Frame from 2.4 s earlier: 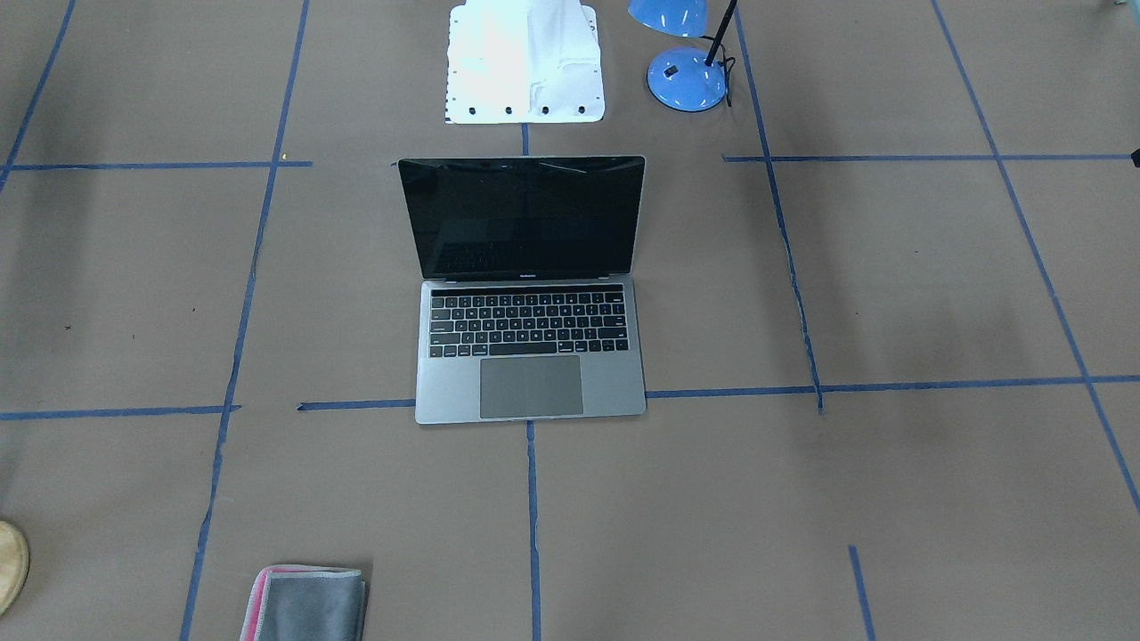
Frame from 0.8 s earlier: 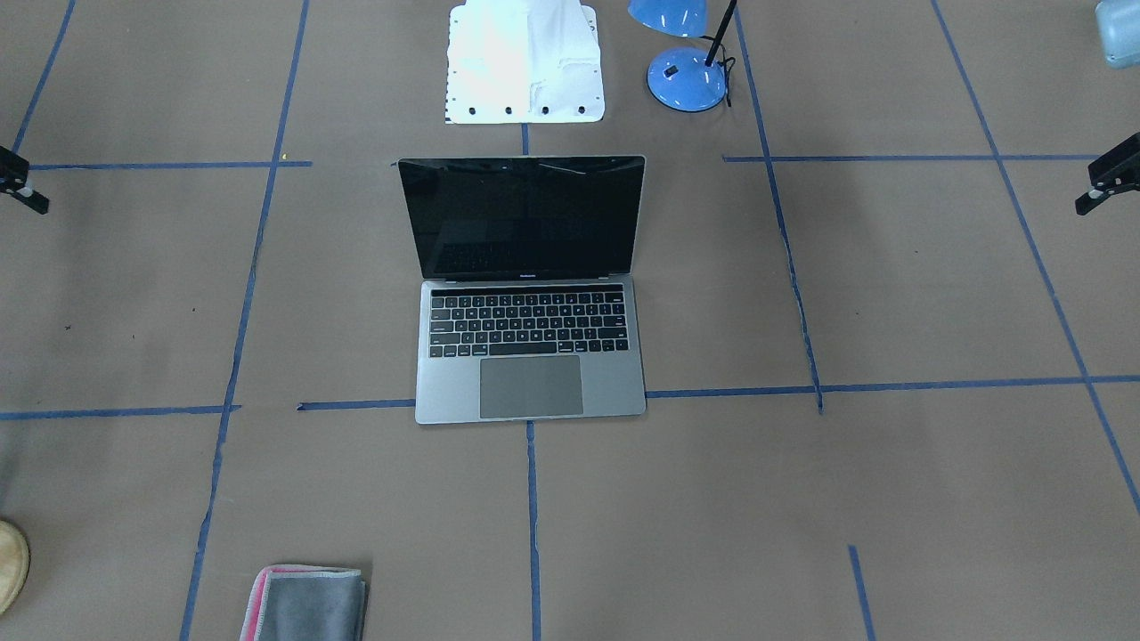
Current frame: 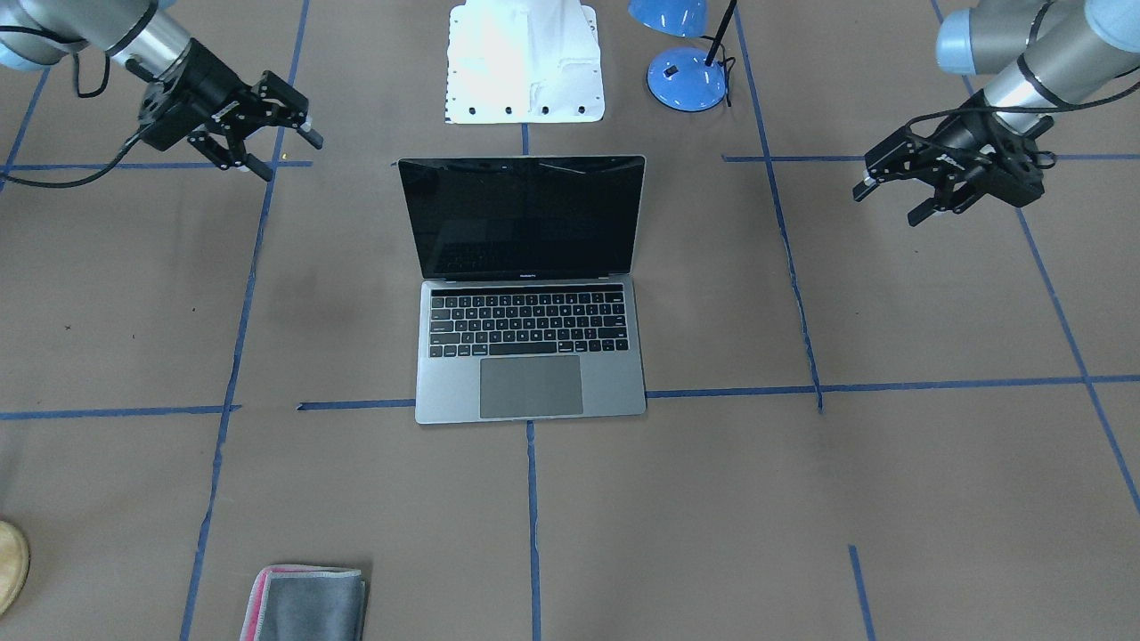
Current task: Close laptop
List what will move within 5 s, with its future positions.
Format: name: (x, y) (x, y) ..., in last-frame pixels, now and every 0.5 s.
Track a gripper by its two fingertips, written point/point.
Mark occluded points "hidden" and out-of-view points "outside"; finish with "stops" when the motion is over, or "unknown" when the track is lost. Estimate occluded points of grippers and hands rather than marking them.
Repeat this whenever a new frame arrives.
silver laptop: (527, 288) (527, 288) (527, 288) (527, 288) (527, 288) (527, 288) (527, 289) (527, 291) (527, 304) (527, 318) (528, 328)
robot's left gripper: (913, 220)/(862, 197) (807, 212)/(760, 187) (718, 202)/(672, 174) (660, 189)/(625, 168) (613, 171)/(613, 171) (613, 175)/(613, 175) (615, 177)/(614, 177) (629, 192)/(629, 192) (636, 211)/(635, 211) (637, 222)/(636, 221) (631, 246)/(631, 246)
robot's right gripper: (318, 147)/(271, 179) (395, 114)/(354, 147) (432, 121)/(403, 146) (436, 139)/(425, 148) (439, 143)/(437, 145) (435, 152)/(435, 153) (431, 168)/(431, 168) (424, 183)/(424, 183) (428, 200)/(428, 201) (420, 221)/(420, 221) (423, 264)/(423, 264)

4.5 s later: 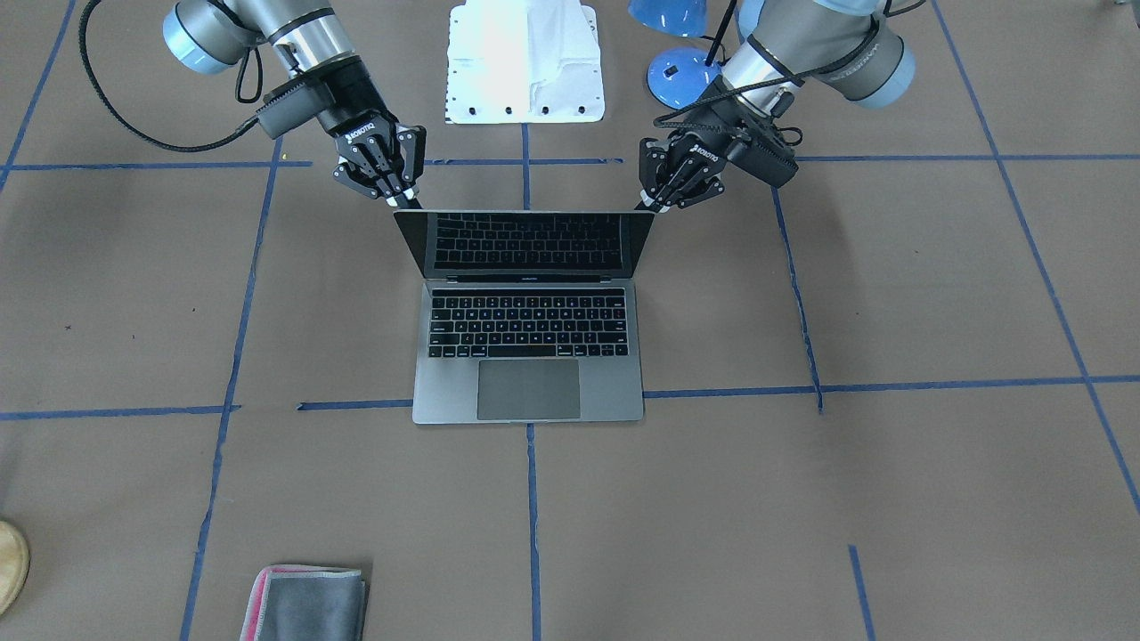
silver laptop: (527, 317) (528, 327) (528, 338) (529, 348) stops
robot's left gripper: (637, 221)/(637, 221) (632, 244)/(631, 244) (622, 289)/(622, 289) (623, 341)/(623, 341) (641, 347)/(615, 345) (677, 324)/(623, 325) (748, 273)/(687, 274) (903, 210)/(830, 205) (1130, 190)/(1053, 177) outside outside
robot's right gripper: (421, 219)/(420, 219) (424, 261)/(424, 261) (422, 303)/(421, 303) (424, 351)/(423, 351) (428, 342)/(409, 342) (432, 316)/(370, 314) (368, 275)/(295, 274) (210, 254)/(128, 263) outside outside outside

